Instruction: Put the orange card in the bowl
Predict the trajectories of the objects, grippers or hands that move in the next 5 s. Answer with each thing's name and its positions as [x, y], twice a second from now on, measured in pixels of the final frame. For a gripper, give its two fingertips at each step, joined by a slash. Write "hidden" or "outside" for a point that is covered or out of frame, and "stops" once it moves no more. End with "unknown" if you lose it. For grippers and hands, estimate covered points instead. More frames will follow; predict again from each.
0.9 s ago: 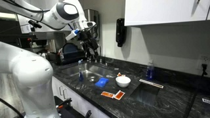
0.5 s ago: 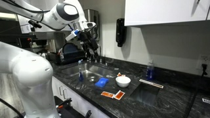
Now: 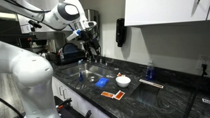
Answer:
gripper: [99, 54]/[92, 55] [109, 61]/[99, 62] [119, 71]/[106, 72] [124, 73]/[112, 77] [121, 75]/[112, 79] [119, 75]/[111, 80] [112, 81]/[105, 86] [111, 83]/[106, 89] [112, 86]/[108, 93] [111, 91]/[107, 98] [112, 92]/[109, 98]

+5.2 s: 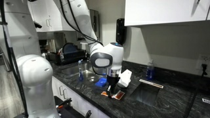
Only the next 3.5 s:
orange card with white border: [108, 94] [109, 93] [107, 91] [106, 79] [111, 69] [119, 68] [121, 75] [123, 81]
gripper: [112, 93]/[110, 97] [111, 94]/[111, 94] [110, 92]/[110, 92] [106, 81]/[106, 81] [114, 67]/[114, 67] [123, 69]/[123, 69] [132, 79]/[131, 79] [128, 75]/[123, 79]

